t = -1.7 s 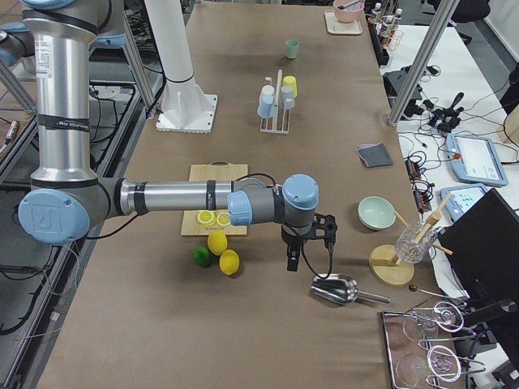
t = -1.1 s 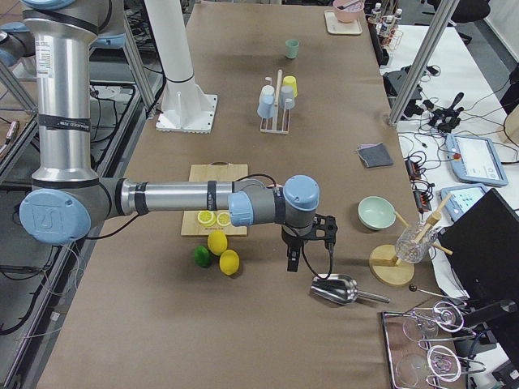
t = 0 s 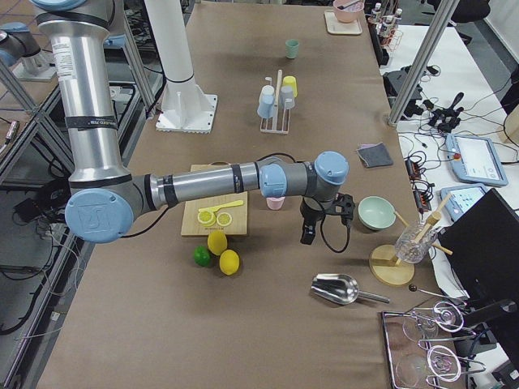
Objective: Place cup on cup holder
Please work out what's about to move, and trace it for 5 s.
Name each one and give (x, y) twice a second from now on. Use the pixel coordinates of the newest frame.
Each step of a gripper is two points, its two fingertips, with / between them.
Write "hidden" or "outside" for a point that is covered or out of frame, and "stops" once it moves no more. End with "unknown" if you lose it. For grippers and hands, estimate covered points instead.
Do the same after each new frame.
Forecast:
robot's left gripper: outside/(293, 5) outside/(302, 5) (307, 4)/(309, 10) (318, 7)/(321, 14) (329, 13)/(331, 21) (333, 25)/(335, 34) (326, 32)/(328, 44) (323, 33)/(322, 45) (319, 29)/(314, 41) (318, 33)/(313, 43) (310, 41)/(305, 51)
robot's right gripper: (305, 220)/(303, 244) (314, 197)/(313, 219) (328, 179)/(328, 199) (318, 177)/(319, 196) (306, 186)/(307, 205) (299, 185)/(298, 204) (291, 184)/(291, 203) (288, 186)/(289, 205) (285, 189)/(285, 208) stops

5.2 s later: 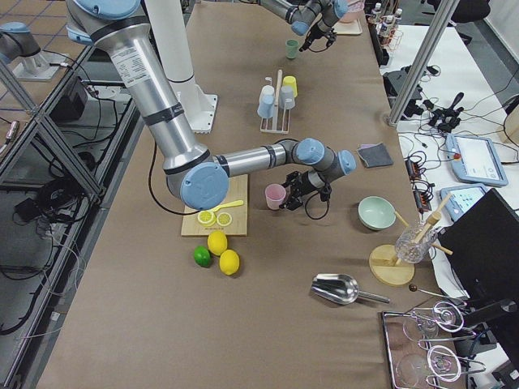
pink cup: (276, 197) (276, 197) (275, 196) (275, 196) (276, 195) (282, 194) (293, 190) (303, 182) (314, 174) (314, 170) (313, 167)
green cup: (292, 49) (292, 49) (292, 49) (292, 49) (292, 49) (292, 49) (292, 49) (291, 48) (291, 48) (298, 41) (304, 34)
robot's left gripper: (308, 43)/(302, 53) (305, 44)/(299, 52) (303, 45)/(296, 54) (302, 46)/(295, 55) (301, 48)/(294, 57) (299, 49)/(292, 58) (298, 48)/(291, 57) (296, 48)/(289, 57) (294, 49)/(288, 56) (297, 44)/(292, 51) (306, 36)/(302, 43)
robot's right gripper: (280, 189)/(280, 207) (277, 191)/(277, 209) (274, 193)/(274, 208) (273, 193)/(273, 207) (275, 192)/(275, 206) (282, 191)/(283, 205) (296, 188)/(297, 203) (310, 181)/(312, 197) (316, 170)/(318, 187) (316, 162)/(319, 180) (315, 157)/(319, 174)

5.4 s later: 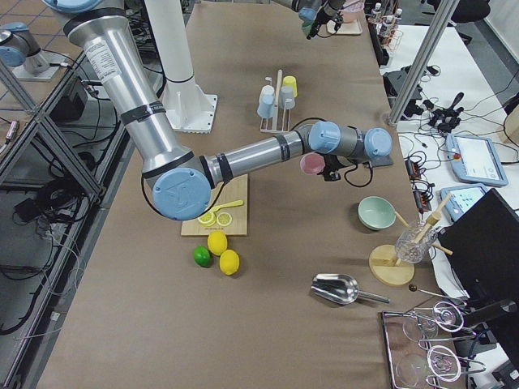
pink cup: (313, 164) hidden hidden hidden hidden (303, 129) (303, 122) (303, 116) (302, 113) stops
green cup: (309, 28) hidden hidden hidden hidden (344, 5) (338, 14) (331, 23) (316, 32) (299, 41) (288, 48)
robot's left gripper: (316, 32)/(313, 40) (329, 31)/(328, 38) (341, 27)/(340, 34) (353, 21)/(352, 28) (357, 12)/(356, 17) (359, 8)/(357, 11) (356, 17)/(353, 20) (346, 25)/(342, 27) (325, 36)/(321, 36) (308, 45)/(304, 45) (298, 48)/(293, 48)
robot's right gripper: (314, 154)/(318, 172) (312, 146)/(317, 162) (311, 136)/(317, 152) (310, 126)/(316, 142) (305, 119)/(311, 133) (303, 111)/(309, 125) (305, 110)/(312, 122) (302, 103)/(308, 115) (301, 98)/(307, 109) stops

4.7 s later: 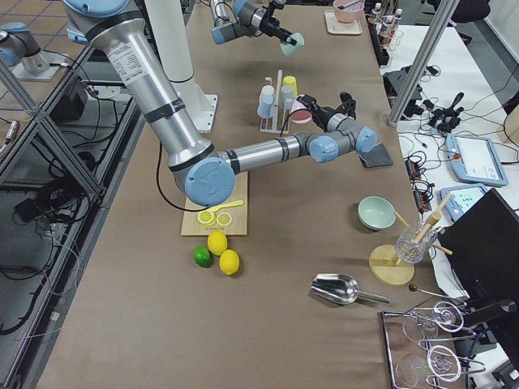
green cup: (292, 45) (286, 49) (280, 54) (277, 59) (277, 64) (276, 66) (274, 67) (274, 69) (275, 71) (276, 73) (275, 77)
robot's left gripper: (304, 46)/(300, 46) (294, 50)/(290, 50) (288, 55)/(284, 56) (288, 61)/(284, 62) (288, 65)/(284, 67) (286, 66)/(282, 68) (283, 67)/(280, 69) (284, 67)/(281, 69) (286, 68)/(283, 71) stops

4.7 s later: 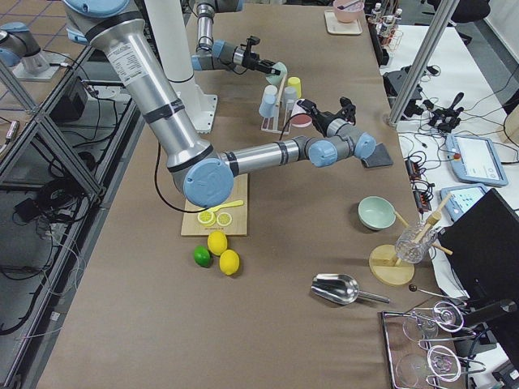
pink cup: (301, 113) (300, 113) (300, 112) (299, 108) (298, 103) (298, 98) (295, 93) (292, 88) (291, 87) stops
green cup: (277, 74) (274, 79) (271, 83) stops
robot's left gripper: (286, 72)/(283, 75) (286, 69)/(282, 73) (288, 65)/(285, 68) (303, 56)/(299, 60) (321, 48)/(316, 53) (331, 43)/(327, 49) (339, 39)/(336, 46) (342, 33)/(342, 40) (339, 27)/(339, 35) (334, 19)/(334, 27) (326, 14)/(325, 22)
robot's right gripper: (298, 102)/(305, 113) (298, 103)/(305, 113) (298, 102)/(304, 112) (297, 96)/(304, 106) (296, 89)/(303, 97) (295, 89)/(302, 95) (292, 85)/(300, 90) (288, 81)/(295, 84) (286, 77)/(293, 81) stops

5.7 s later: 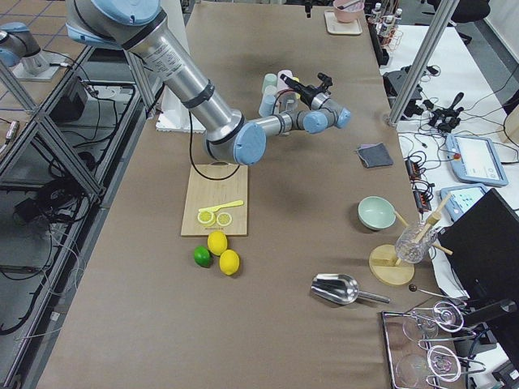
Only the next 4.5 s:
pink cup: (285, 83) (286, 85) (286, 86) (287, 93) (289, 102) (289, 109) stops
robot's left gripper: (314, 10)/(312, 19) (307, 8)/(305, 17) (298, 5)/(296, 13) (295, 6)/(294, 14) (291, 8)/(290, 15) stops
robot's right gripper: (281, 76)/(288, 79) (282, 77)/(288, 81) (283, 78)/(289, 82) (283, 79)/(289, 83) (283, 79)/(290, 83) (284, 78)/(292, 84) (292, 81)/(300, 86) (299, 96)/(310, 102) (304, 113)/(316, 120) (294, 129)/(306, 138)

